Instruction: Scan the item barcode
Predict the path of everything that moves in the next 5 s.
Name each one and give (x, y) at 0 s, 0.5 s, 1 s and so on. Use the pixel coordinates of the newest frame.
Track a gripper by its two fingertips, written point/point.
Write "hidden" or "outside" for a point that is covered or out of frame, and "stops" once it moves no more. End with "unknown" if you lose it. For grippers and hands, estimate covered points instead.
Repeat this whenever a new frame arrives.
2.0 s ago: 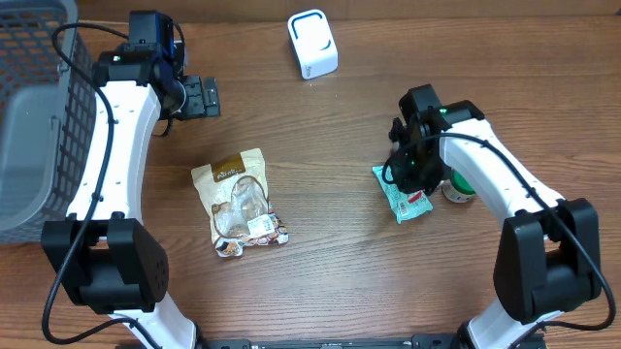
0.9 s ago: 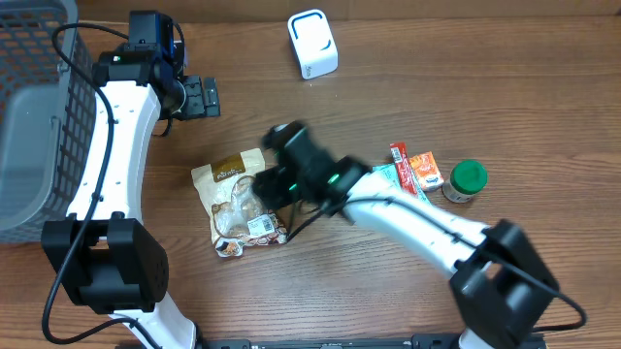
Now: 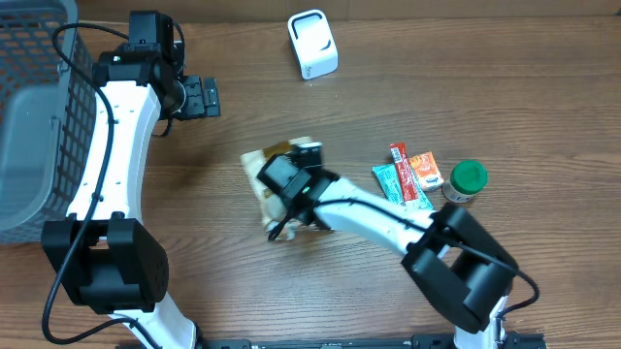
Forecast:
beige and brown snack pouch: (286, 188) (311, 182) (294, 218) (290, 221) (292, 221) (295, 214) (302, 198) (303, 188) stops
robot's left gripper: (164, 113)/(213, 105) (164, 113)/(213, 105) (164, 113)/(213, 105) (164, 113)/(213, 105) (164, 113)/(213, 105) (164, 113)/(213, 105) (164, 113)/(213, 105) (164, 113)/(213, 105) (164, 95)/(212, 87) (245, 156)/(250, 154) (265, 206)/(271, 205)
robot's right gripper: (305, 192)/(330, 189) (327, 195)/(354, 197) (296, 242)/(324, 242) (311, 245)/(312, 245) (289, 273)/(289, 273) (281, 276)/(281, 276) (256, 219)/(257, 218) (275, 180)/(291, 177) (306, 195)/(315, 195) (303, 208)/(311, 208) (299, 209)/(304, 209)

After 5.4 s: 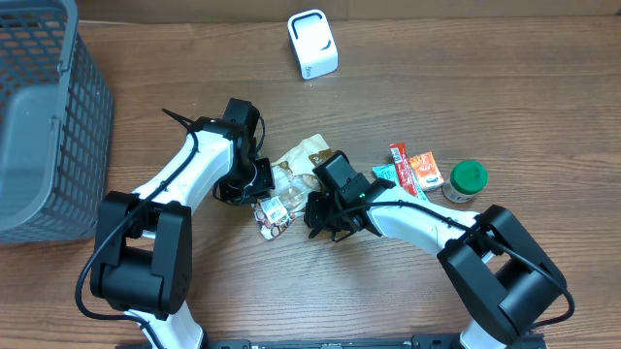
beige and brown snack pouch: (300, 185) (293, 186) (292, 186) (295, 186) (297, 185) (296, 185) (302, 185) (299, 186) (290, 189) stops
robot's left gripper: (258, 200)/(265, 198) (248, 170)/(270, 164) (233, 200)/(267, 190) (232, 194)/(266, 183) (238, 183)/(268, 177) (241, 173)/(271, 171) (249, 174)/(279, 173) (251, 175)/(281, 174) (250, 175)/(281, 174) (241, 160)/(284, 159) (219, 188)/(263, 185)
robot's right gripper: (308, 219)/(313, 220) (294, 196)/(305, 195) (296, 175)/(322, 163) (306, 167)/(333, 156) (307, 185)/(334, 177) (310, 162)/(341, 158) (315, 172)/(346, 169) (309, 184)/(342, 182) (298, 190)/(326, 190) (298, 174)/(329, 175) (302, 172)/(339, 169)

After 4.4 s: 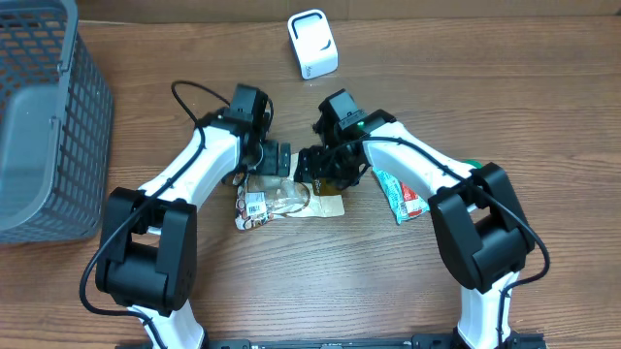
beige and brown snack pouch: (289, 191) (289, 191) (284, 194) (279, 196) (272, 193) (276, 167) (280, 142) hidden hidden hidden (321, 8)
robot's left gripper: (243, 166)/(285, 166) (218, 181)/(262, 178) (224, 191)/(266, 186) (224, 192)/(267, 189) (224, 192)/(267, 189) (223, 168)/(266, 165) (148, 103)/(197, 89) (116, 111)/(166, 93) stops
robot's right gripper: (297, 179)/(327, 180) (304, 172)/(339, 170) (299, 181)/(336, 179) (292, 191)/(317, 192) (289, 194)/(305, 195) (302, 180)/(307, 180) (307, 136)/(311, 134) (322, 95)/(326, 92) outside outside (326, 8)/(327, 6)

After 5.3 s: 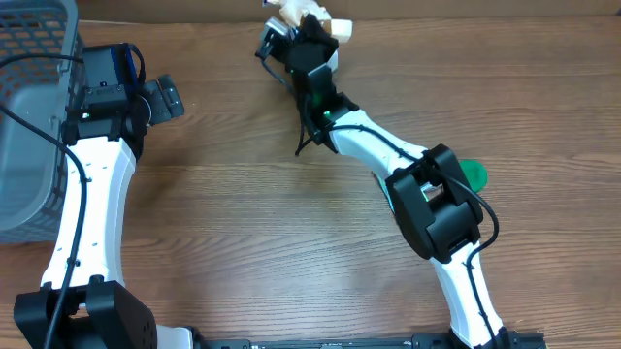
beige and brown snack pouch: (310, 16) (311, 35) (335, 37) (355, 133) (359, 175) (359, 180) stops
robot's right gripper: (309, 22)/(311, 19) (309, 45)/(310, 42) (350, 1)/outside (379, 133)/(382, 132) (364, 162)/(407, 148) (365, 161)/(408, 148) (365, 161)/(408, 148) (366, 155)/(411, 141) (397, 139)/(454, 118) (454, 183)/(524, 155) (495, 239)/(570, 215)

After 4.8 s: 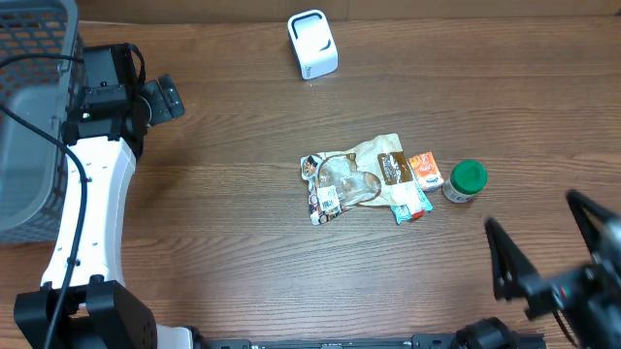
robot's left gripper: (118, 111)/(167, 94) (118, 111)/(167, 94) (118, 111)/(167, 94) (118, 111)/(167, 94) (118, 111)/(167, 94) (118, 111)/(167, 94) (118, 111)/(167, 94) (118, 111)/(167, 94) (103, 100)/(163, 82) (123, 142)/(190, 134) (146, 193)/(203, 185)
robot's right gripper: (491, 219)/(568, 191) (477, 223)/(547, 203) (447, 199)/(511, 180) (408, 210)/(457, 192) stops

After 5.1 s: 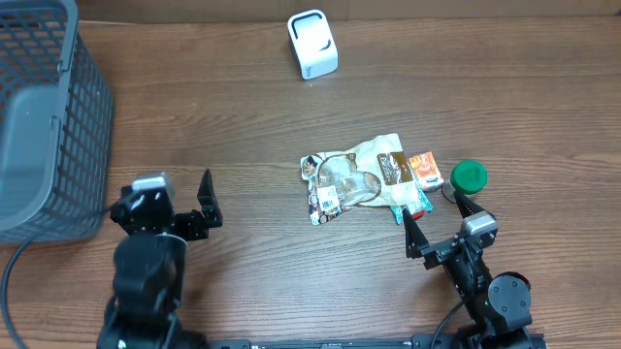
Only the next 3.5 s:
robot's left gripper: (145, 180)/(202, 172) (133, 186)/(192, 184) (160, 198)/(210, 197) (167, 203)/(218, 205) stops

